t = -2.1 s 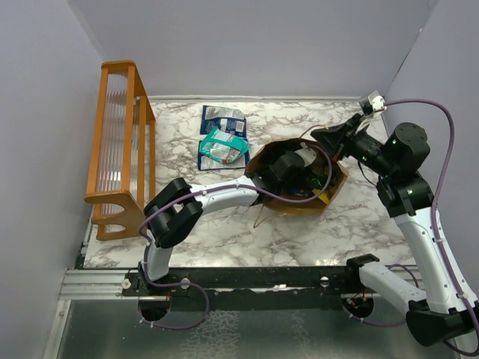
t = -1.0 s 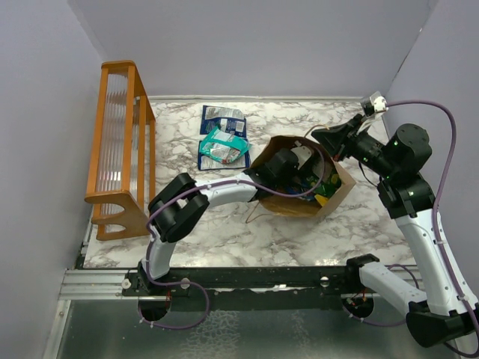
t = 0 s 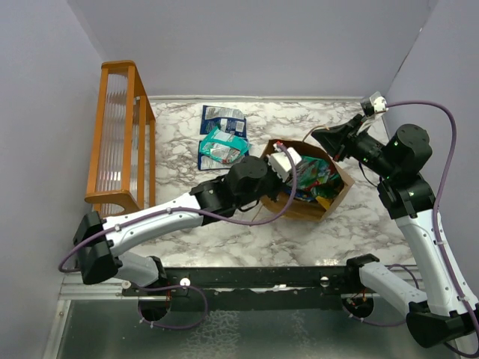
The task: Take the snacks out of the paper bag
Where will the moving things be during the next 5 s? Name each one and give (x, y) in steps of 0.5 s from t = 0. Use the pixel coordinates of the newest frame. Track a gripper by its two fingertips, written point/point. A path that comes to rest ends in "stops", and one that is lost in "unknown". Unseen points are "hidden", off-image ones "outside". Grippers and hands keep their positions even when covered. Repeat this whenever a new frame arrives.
brown paper bag: (307, 181) (301, 182) (301, 182) (300, 182) (300, 182) (298, 186) (296, 189) stops
teal and red candy pouch: (310, 174) (270, 155) (252, 146) (235, 138) (226, 132) (224, 133) (222, 133) stops
green and yellow snack pouch: (322, 184) (319, 180) (319, 180) (319, 180) (318, 181) (314, 184) (310, 188) stops
left gripper: (290, 177)/(291, 181) (246, 163)/(248, 166) (235, 153)/(235, 157) (223, 143)/(223, 148) (218, 134)/(219, 141) (208, 131)/(218, 141) (199, 128)/(217, 142) (199, 130)/(222, 148) (238, 160)/(255, 175) (277, 189)/(288, 203) (293, 199)/(301, 211)
right gripper: (311, 132)/(313, 135) (312, 132)/(314, 134) (312, 132)/(314, 134) (312, 132)/(314, 134) (311, 133)/(313, 135) (305, 140)/(307, 142) (300, 147)/(301, 150) (295, 154)/(296, 156) stops

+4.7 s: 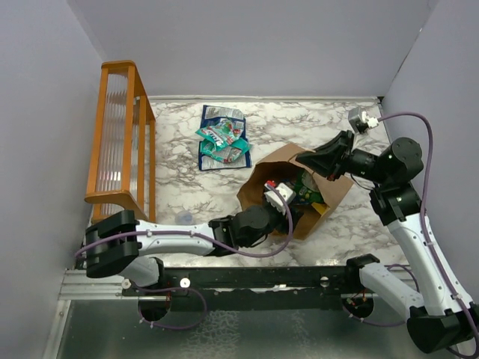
brown paper bag: (295, 192) (297, 193) (304, 190) (306, 191) (305, 191) (305, 191) (305, 191) (307, 192) (305, 190) (311, 187) (315, 187)
green and yellow snack pouch: (306, 191) (309, 190) (315, 188) (314, 188) (316, 188) (316, 188) hidden hidden (314, 191) (311, 190) (305, 183)
blue M&M's packet: (295, 200) hidden hidden hidden hidden hidden hidden hidden hidden hidden (310, 200)
yellow M&M's packet: (318, 206) (320, 206) (323, 203) (324, 205) (325, 204) (324, 204) (325, 206) hidden (323, 208) (328, 206) (331, 205)
left gripper: (293, 202)/(302, 215) (293, 196)/(301, 209) (305, 188)/(312, 199) (298, 187)/(306, 200) (308, 198)/(314, 210) (310, 187)/(318, 199) (315, 185)/(321, 196) (315, 189)/(319, 195) (308, 190)/(310, 195) (297, 186)/(299, 191) (292, 173)/(294, 176)
right gripper: (296, 156)/(297, 159) (296, 156)/(298, 158) (298, 154)/(299, 156) (298, 153)/(299, 156) (297, 151)/(299, 153) (297, 152)/(299, 154) (296, 153)/(298, 155) (298, 152)/(299, 154) (304, 146)/(306, 148) (320, 139)/(321, 141) (337, 138)/(338, 140)

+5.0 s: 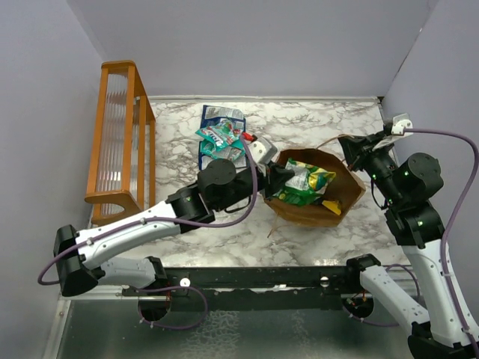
brown paper bag: (316, 187) (314, 187) (317, 194) (317, 194) (316, 195) (315, 196) (311, 203) (305, 211) (303, 197) (302, 191) (304, 192)
green and yellow snack pouch: (304, 182) (263, 157) (230, 141) (223, 173) (233, 180) stops
blue M&M's packet: (310, 200) (309, 198) (311, 202) (311, 202) (311, 202) (311, 202) (307, 205) (303, 209) hidden (308, 189) (309, 190)
yellow M&M's packet: (332, 205) (332, 205) (335, 207) (335, 207) (335, 208) (335, 208) (331, 212) (326, 217) hidden hidden (326, 197)
left gripper: (292, 172)/(293, 175) (248, 149)/(249, 152) (220, 147)/(222, 150) (214, 168)/(215, 172) (226, 165)/(224, 170) (222, 167)/(219, 173) (213, 153)/(221, 166) (202, 137)/(226, 156) (224, 178)/(243, 190) (269, 222)/(280, 235) (290, 215)/(298, 225)
right gripper: (338, 138)/(340, 140) (341, 139)/(343, 141) (341, 140)/(342, 142) (338, 141)/(340, 143) (336, 142)/(337, 144) (335, 142)/(336, 144) (316, 162)/(318, 164) (295, 186)/(297, 188) (293, 176)/(294, 179) (297, 167)/(298, 170) (299, 165)/(300, 167)

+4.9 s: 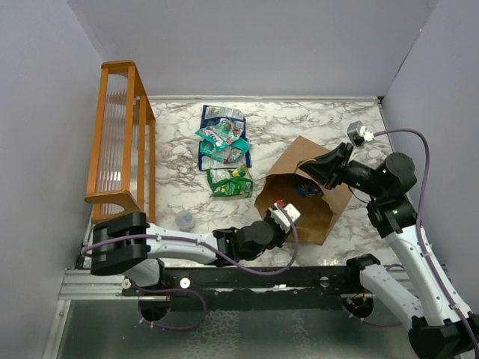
blue M&M's packet: (309, 190) (308, 192) (308, 192) hidden hidden (311, 215) (297, 205) (267, 183) (232, 150) (231, 156) (230, 161)
left gripper: (288, 216)/(296, 227) (301, 209)/(310, 218) (308, 197)/(317, 207) (311, 190)/(321, 199) (313, 195)/(318, 200) (305, 209)/(307, 213) (281, 202)/(283, 205) (246, 181)/(248, 184) (213, 153)/(216, 156) (221, 154)/(223, 158) (224, 156)/(228, 161)
right gripper: (299, 165)/(300, 168) (300, 162)/(302, 165) (300, 162)/(302, 165) (300, 162)/(302, 164) (301, 160)/(303, 163) (305, 155)/(307, 157) (313, 150)/(314, 152) stops

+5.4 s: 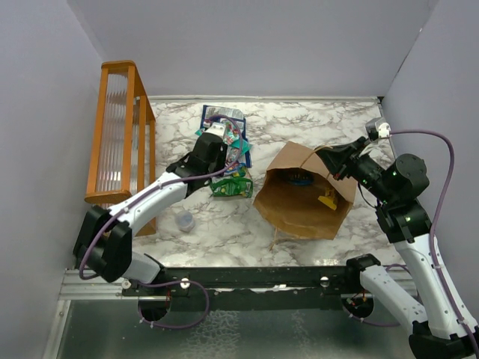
left gripper: (220, 156)/(229, 163) (210, 159)/(230, 172) (271, 214)/(283, 225) (285, 228)/(296, 237) (296, 230)/(307, 239) (303, 222)/(312, 231) (307, 215)/(316, 226) (311, 209)/(320, 219) (313, 198)/(323, 208) (314, 200)/(323, 210) (310, 207)/(317, 216)
right gripper: (316, 150)/(317, 153) (315, 151)/(317, 153) (303, 165)/(305, 168) (300, 172)/(302, 174) (298, 177)/(299, 179) stops

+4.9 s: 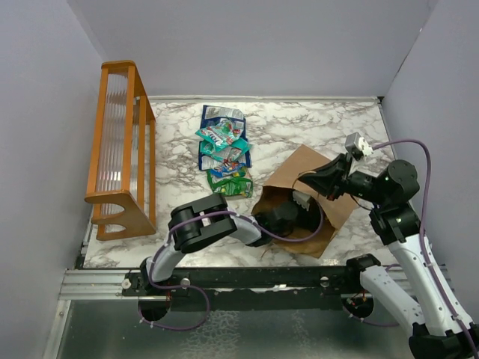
brown paper bag: (305, 200) (306, 199) (307, 198) (308, 195) (309, 191) stops
yellow M&M's packet: hidden hidden hidden (312, 217) (280, 208) hidden hidden hidden (226, 159) stops
left gripper: (310, 207)/(317, 216) (313, 207)/(318, 214) (315, 206)/(319, 211) (306, 218)/(308, 221) (270, 212)/(272, 215) (244, 194)/(246, 197) (220, 175)/(223, 178) (220, 161)/(222, 163) (221, 154)/(221, 161) (217, 147)/(220, 160) (230, 169)/(242, 182)
right gripper: (298, 177)/(299, 179) (300, 173)/(301, 175) (302, 170)/(304, 172) (309, 163)/(310, 165) stops

